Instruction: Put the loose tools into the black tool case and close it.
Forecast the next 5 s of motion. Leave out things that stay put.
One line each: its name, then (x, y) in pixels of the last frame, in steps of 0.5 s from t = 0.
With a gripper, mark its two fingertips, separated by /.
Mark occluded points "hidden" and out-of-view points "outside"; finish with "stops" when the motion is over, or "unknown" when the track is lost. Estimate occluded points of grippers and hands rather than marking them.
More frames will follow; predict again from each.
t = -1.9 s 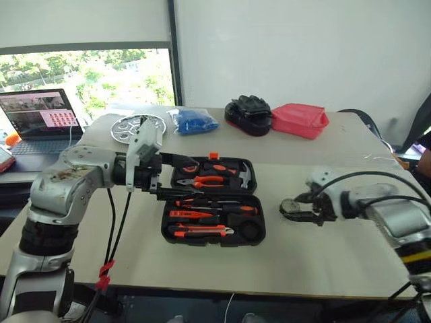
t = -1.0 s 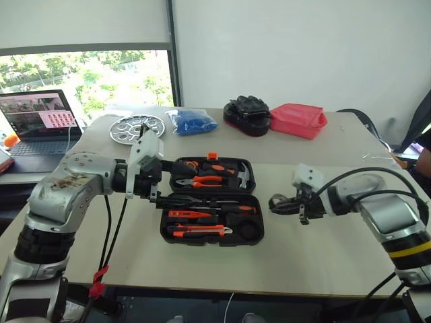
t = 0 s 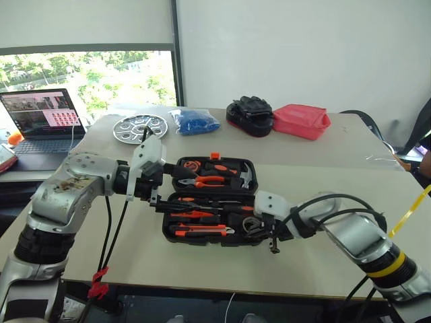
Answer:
black tape roll: (252, 225) (251, 230) (251, 230) (251, 230) (252, 230) (253, 239) (254, 258) (255, 277) stops
black tool case: (213, 203) (213, 203) (213, 203) (213, 203) (215, 203) (216, 210) (214, 225) (212, 240) stops
left gripper: (197, 175)/(201, 207) (197, 175)/(201, 205) (170, 181)/(176, 207) (145, 211)/(145, 213) (162, 208)/(161, 211) (167, 216)/(165, 220) (162, 231)/(160, 237) (158, 245)/(154, 254) (158, 220)/(157, 225) (171, 206)/(170, 209) (176, 203)/(175, 207)
right gripper: (249, 227)/(245, 236) (242, 225)/(242, 248) (281, 196)/(273, 217) (298, 214)/(297, 216) (275, 213)/(274, 215) (266, 219)/(266, 222) (269, 235)/(268, 238) (271, 250)/(271, 254) (289, 208)/(276, 217) (272, 202)/(269, 205) (266, 208)/(266, 210)

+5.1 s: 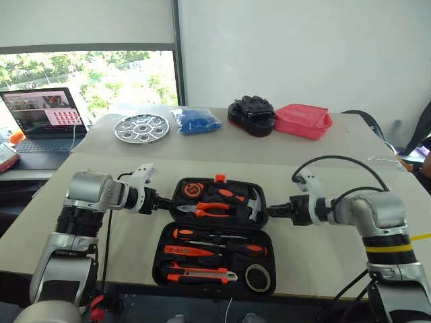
black tape roll: (257, 278) (255, 278) (255, 271) (255, 266) (255, 262) (255, 262) hidden hidden hidden hidden hidden
black tool case: (215, 240) (214, 239) (214, 229) (217, 226) (219, 222) (219, 228) (219, 235) (219, 242) stops
left gripper: (176, 203)/(175, 207) (176, 203)/(175, 207) (175, 198)/(174, 202) (173, 196)/(173, 199) (170, 193)/(172, 197) (170, 195)/(172, 198) (174, 192)/(174, 195) (177, 188)/(176, 191) (193, 196)/(191, 199) (191, 189)/(190, 192) (190, 179)/(189, 182)
right gripper: (265, 209)/(265, 212) (261, 213)/(261, 216) (260, 207)/(260, 211) (266, 208)/(265, 211) (272, 208)/(270, 212) (271, 223)/(270, 227) (267, 250)/(266, 254) (263, 277)/(263, 281) (256, 281)/(256, 285) (262, 274)/(262, 277) (271, 267)/(271, 270)

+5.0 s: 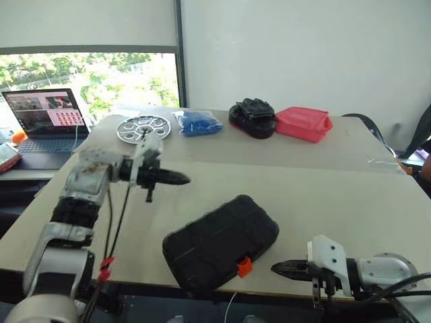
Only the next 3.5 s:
left gripper: (190, 179)/(189, 182) (228, 229)/(226, 232) (228, 229)/(226, 232) (228, 233)/(226, 236) (228, 231)/(226, 234) (228, 229)/(226, 232) (228, 227)/(226, 230) (221, 225)/(219, 228)
right gripper: (271, 267)/(271, 270) (249, 276)/(248, 279) (239, 275)/(239, 279) (245, 289)/(244, 292) (235, 271)/(235, 275) (238, 269)/(238, 272) (241, 267)/(240, 269) (257, 262)/(257, 265)

